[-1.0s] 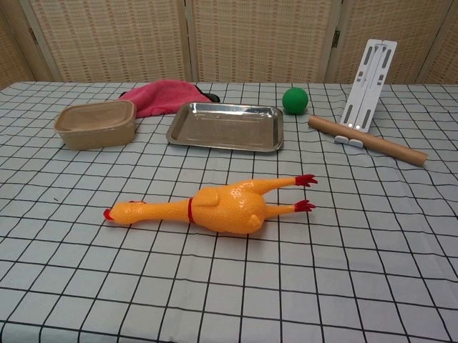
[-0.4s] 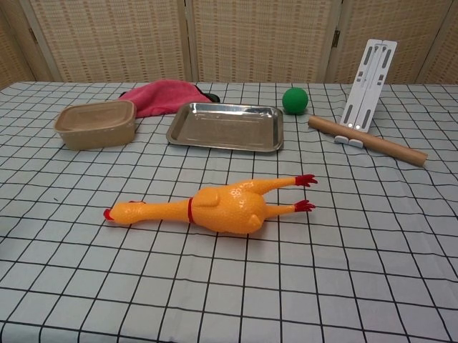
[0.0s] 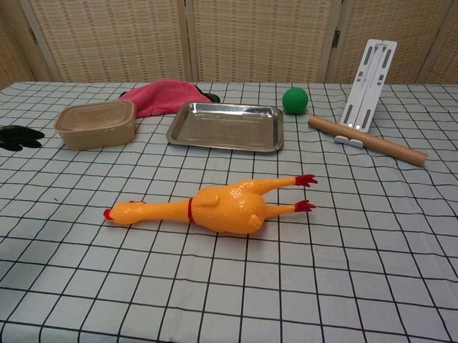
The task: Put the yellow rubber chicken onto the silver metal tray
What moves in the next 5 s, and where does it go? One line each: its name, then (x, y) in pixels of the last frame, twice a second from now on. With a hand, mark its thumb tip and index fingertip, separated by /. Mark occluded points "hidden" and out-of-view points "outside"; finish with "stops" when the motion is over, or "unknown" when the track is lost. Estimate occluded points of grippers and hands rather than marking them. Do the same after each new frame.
yellow rubber chicken: (218, 207) (218, 207) (218, 207) (218, 207) (223, 213) (233, 220) (238, 183) (243, 184) (258, 179) (252, 170) (249, 171)
left robot hand: (0, 211)/(44, 135) (77, 223)/(119, 154) (130, 227)/(167, 168) (149, 231)/(172, 191) (160, 220)/(172, 198) (164, 217)/(172, 201) (161, 194)/(165, 187) (165, 193)/(170, 187) (179, 188)/(183, 178) (171, 177)/(176, 164) (166, 177)/(172, 163)
right robot hand: outside outside outside outside outside outside outside (382, 208)/(327, 109) (297, 210)/(252, 122) (282, 207)/(260, 144) (281, 211)/(258, 146)

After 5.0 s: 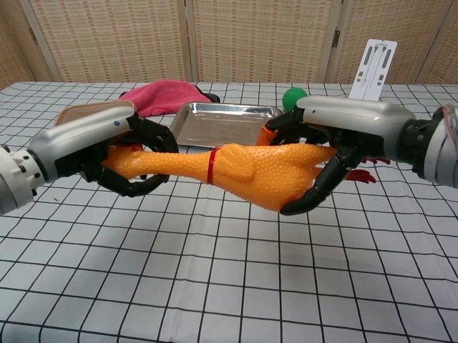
yellow rubber chicken: (249, 171) (243, 179) (243, 177) (236, 169) (231, 161) (232, 152) (230, 120) (221, 87) (233, 106) (230, 101) (225, 103)
left robot hand: (166, 177)/(172, 163) (159, 174)/(164, 161) (158, 170)/(164, 156) (153, 164)/(158, 150) (147, 158)/(152, 145) (155, 150)/(159, 137) (165, 121)/(168, 108) (167, 93)/(168, 82) (182, 112)/(183, 99) (181, 102)/(182, 87) (181, 109)/(190, 73)
right robot hand: (281, 211)/(258, 146) (298, 197)/(255, 111) (291, 228)/(247, 144) (278, 210)/(253, 143) (291, 195)/(258, 117) (366, 157)/(321, 61) outside outside outside outside outside

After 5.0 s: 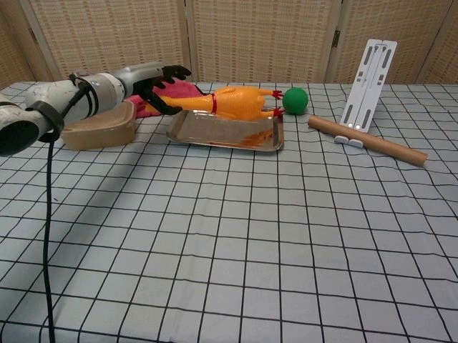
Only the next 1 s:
yellow rubber chicken: (225, 103) (217, 111) (218, 112)
left robot hand: (181, 109)/(190, 73) (189, 106)/(197, 68) (132, 120)/(155, 63)

